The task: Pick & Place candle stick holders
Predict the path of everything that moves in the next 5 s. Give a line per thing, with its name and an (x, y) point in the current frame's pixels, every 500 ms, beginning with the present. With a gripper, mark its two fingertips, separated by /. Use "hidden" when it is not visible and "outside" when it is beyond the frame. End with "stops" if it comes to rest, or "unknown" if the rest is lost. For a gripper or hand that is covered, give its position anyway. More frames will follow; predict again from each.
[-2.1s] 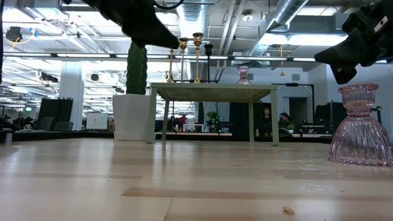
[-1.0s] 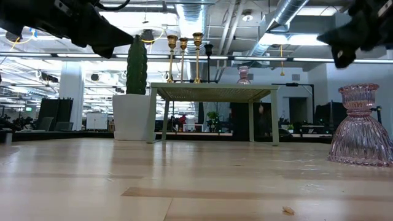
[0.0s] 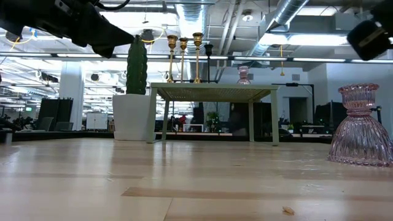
black metal candlestick holder: hidden hidden hidden hidden hidden hidden hidden hidden (391, 38) (349, 41) (274, 37)
robot's right gripper: (377, 11)/(377, 11) outside outside outside outside outside outside outside outside (336, 8)/(336, 9) (259, 23)/(259, 23)

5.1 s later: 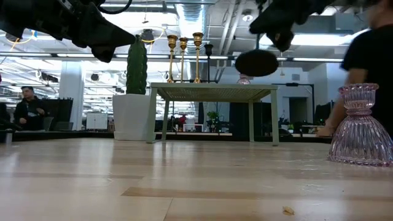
black metal candlestick holder: (258, 36) (227, 35) (216, 51) (220, 57) stops
robot's right gripper: (253, 29)/(253, 29) (220, 29)/(220, 29) (211, 54)/(211, 54) (216, 60)/(216, 60) (213, 68)/(213, 68) (214, 69)/(215, 70) (213, 66)/(215, 70) (224, 47)/(226, 52) (249, 36)/(248, 42) (252, 26)/(250, 29) (260, 16)/(260, 16)

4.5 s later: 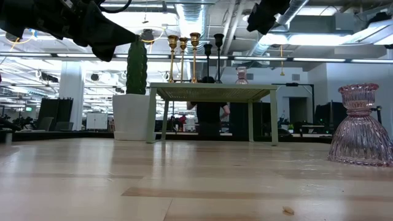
robot's right gripper: (252, 26)/(250, 29) (260, 16)/(260, 16) (278, 31)/(278, 31) (294, 23)/(294, 23) (298, 30)/(298, 31) (299, 39)/(299, 39) (294, 46)/(294, 46) (300, 63)/(300, 63) (334, 97)/(334, 97) (353, 103)/(353, 103) (384, 102)/(384, 102)

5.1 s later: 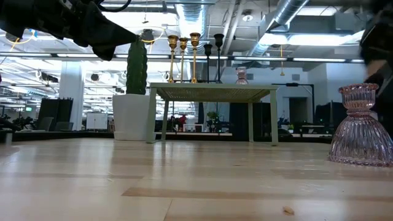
pink ribbed glass candle holder: (361, 125) (361, 125) (361, 125) (361, 125) (361, 125) (349, 115) (330, 98) (311, 82) (290, 76) (269, 70) (249, 64)
robot's right gripper: (383, 97)/(383, 97) outside outside outside (379, 106)/(361, 117) (352, 99)/(338, 110) (345, 105)/(338, 111) (296, 66)/(294, 72) (264, 28)/(265, 35) (250, 34)/(253, 38) (240, 55)/(243, 59)

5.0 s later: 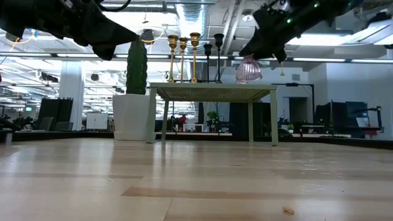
robot's left gripper: (134, 32)/(134, 32) (134, 32)/(134, 32) (134, 32)/(134, 32) (134, 32)/(134, 32) (134, 32)/(134, 32) (134, 32)/(134, 32) (134, 32)/(134, 32) (134, 32)/(134, 32) (134, 32)/(134, 32) (136, 28)/(136, 28) outside
robot's right gripper: (240, 55)/(243, 59) (239, 68)/(243, 71) (238, 67)/(245, 73) (248, 58)/(254, 66) (260, 41)/(263, 51) (259, 38)/(260, 49) (252, 55)/(254, 65) (238, 49)/(239, 52) (238, 44)/(238, 44) (236, 30)/(236, 30) (248, 14)/(248, 14)

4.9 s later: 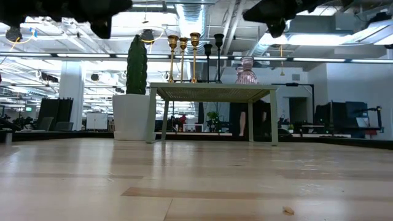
robot's left gripper: (131, 2)/(131, 1) outside outside outside outside outside outside outside outside (93, 30)/(92, 29) (76, 52)/(76, 52)
robot's right gripper: (244, 17)/(244, 17) (257, 3)/(257, 3) (262, 7)/(262, 7) outside outside outside outside (314, 29)/(314, 29) (311, 46)/(311, 46) (311, 53)/(311, 53) (311, 54)/(311, 54)

